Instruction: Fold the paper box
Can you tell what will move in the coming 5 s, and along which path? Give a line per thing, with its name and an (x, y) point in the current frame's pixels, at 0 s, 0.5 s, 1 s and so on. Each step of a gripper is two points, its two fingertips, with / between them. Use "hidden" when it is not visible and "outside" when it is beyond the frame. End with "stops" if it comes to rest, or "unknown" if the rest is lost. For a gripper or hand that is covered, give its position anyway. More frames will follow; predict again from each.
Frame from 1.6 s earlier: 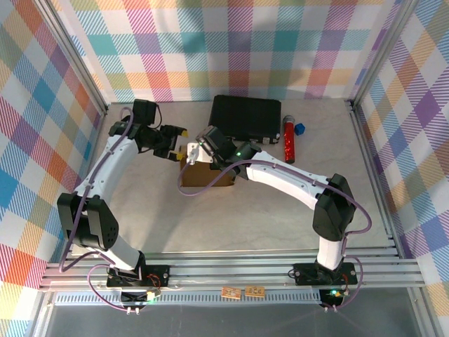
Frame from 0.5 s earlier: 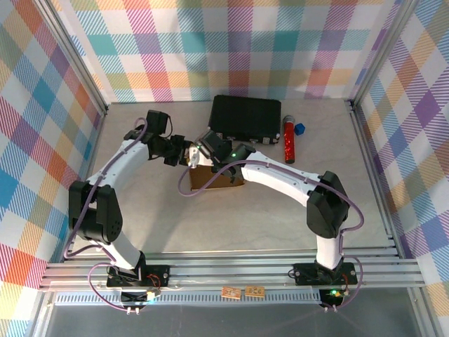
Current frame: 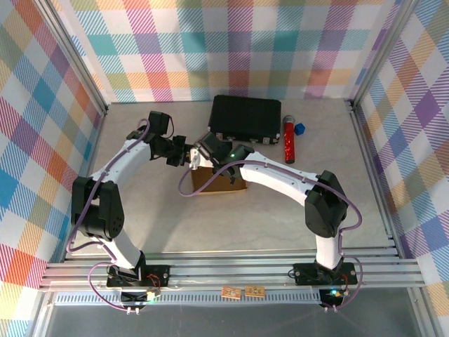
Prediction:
robot's right gripper: (219, 153)/(219, 152) (215, 155)/(216, 144) (258, 105)/(277, 101) (255, 135)/(267, 142) (249, 149)/(259, 158) (248, 147)/(258, 156) (245, 151)/(254, 160) (239, 150)/(247, 159) (242, 149)/(251, 157) (244, 141)/(253, 150) (243, 150)/(252, 159)

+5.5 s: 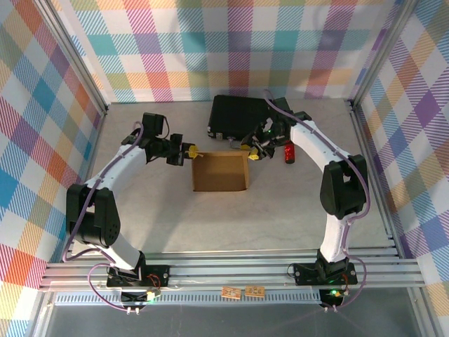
brown cardboard box: (220, 171) (217, 178) (214, 186) (210, 193) (209, 195) (209, 196) (210, 195) (212, 193) stops
robot's left gripper: (197, 152)/(197, 152) (196, 163)/(196, 163) (188, 185)/(192, 177) (181, 194)/(187, 188) (181, 199)/(185, 195) (180, 197)/(186, 192) (175, 192)/(184, 186) (185, 196)/(188, 194) (185, 196)/(187, 195) (184, 196)/(184, 196) (183, 196)/(183, 196)
robot's right gripper: (241, 149)/(246, 156) (238, 163)/(244, 166) (235, 174)/(242, 176) (237, 181)/(243, 182) (234, 181)/(244, 183) (233, 196)/(240, 198) (234, 197)/(239, 197) (232, 195)/(241, 196) (234, 181)/(246, 187) (229, 182)/(239, 189) (220, 184)/(228, 191)

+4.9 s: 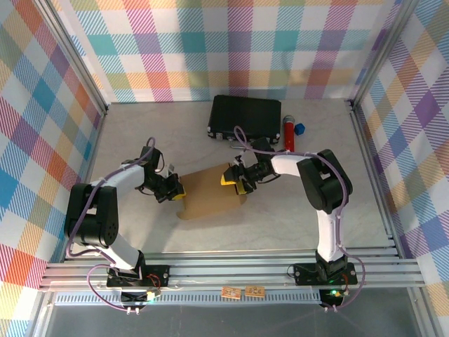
brown cardboard box: (210, 192) (207, 188) (213, 174) (213, 168) (215, 165) (216, 164) (217, 164) (215, 172) (201, 186) (198, 188) (197, 187)
robot's left gripper: (183, 196)/(183, 196) (176, 193)/(180, 189) (164, 181)/(168, 170) (180, 184)/(179, 162) (195, 177)/(192, 159) (198, 179)/(195, 161) (200, 175)/(198, 163) (195, 183)/(193, 173) (178, 198)/(178, 188) stops
robot's right gripper: (221, 184)/(230, 191) (217, 180)/(223, 186) (226, 166)/(230, 174) (228, 156)/(232, 166) (230, 155)/(234, 165) (232, 154)/(236, 164) (233, 156)/(236, 166) (237, 159)/(244, 174) (250, 159)/(257, 163) (232, 175)/(237, 170) (227, 173)/(230, 169)

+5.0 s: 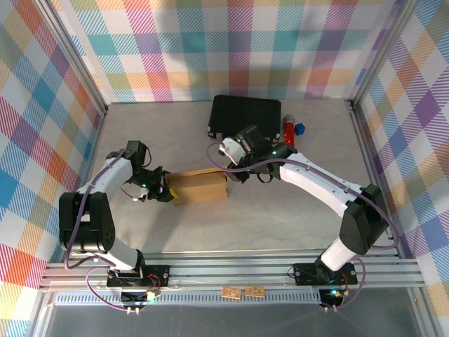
brown cardboard box: (197, 187) (196, 183) (196, 183) (196, 182) (195, 181) (193, 180) stops
robot's left gripper: (176, 197)/(176, 188) (176, 195)/(176, 187) (176, 194)/(176, 186) (176, 193)/(175, 185) (175, 192)/(175, 184) (173, 192)/(172, 179) (173, 190)/(172, 181) stops
robot's right gripper: (227, 173)/(230, 169) (227, 168)/(228, 168) (224, 169)/(227, 167) (226, 167)/(227, 166) (224, 165)/(225, 164) (224, 167)/(224, 166) (222, 165)/(223, 165) (220, 164)/(225, 162) (221, 162)/(224, 161) (220, 159)/(223, 157) (220, 159)/(224, 157)

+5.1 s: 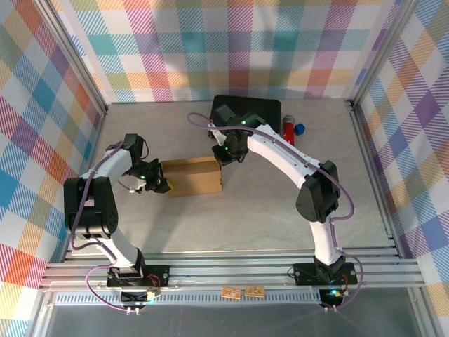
robot's left gripper: (172, 188)/(171, 179) (171, 188)/(171, 179) (171, 188)/(171, 179) (171, 188)/(171, 179) (171, 187)/(170, 179) (171, 187)/(170, 179) (171, 188)/(170, 180) (171, 188)/(171, 180) (170, 189)/(168, 172) (143, 165)/(145, 157) (156, 163)/(161, 161)

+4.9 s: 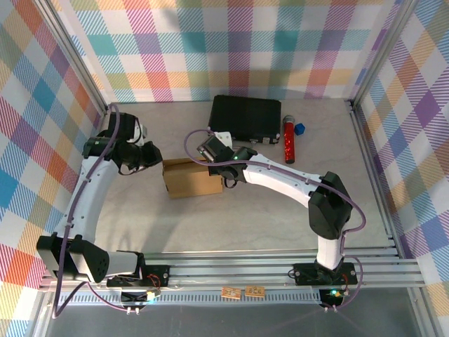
brown cardboard box: (194, 178) (194, 177) (194, 177) (194, 178) (194, 178) (194, 185) (196, 187) (196, 190) (198, 186) (202, 189) (203, 192)
robot's left gripper: (155, 161)/(159, 159) (160, 165)/(163, 165) (161, 166)/(166, 165) (162, 164)/(164, 164) (163, 165)/(163, 165) (162, 172)/(162, 172) (163, 175)/(163, 175) (161, 179)/(161, 179) (162, 182)/(162, 182) (163, 184)/(163, 184) (164, 185)/(164, 185)
robot's right gripper: (221, 161)/(222, 161) (221, 160)/(222, 160) (222, 159)/(222, 159) (221, 159)/(222, 159) (221, 160)/(222, 160) (221, 163)/(222, 163) (221, 165)/(222, 165) (220, 166)/(222, 166) (217, 166)/(227, 166) (217, 173)/(229, 179) (223, 175)/(232, 190)

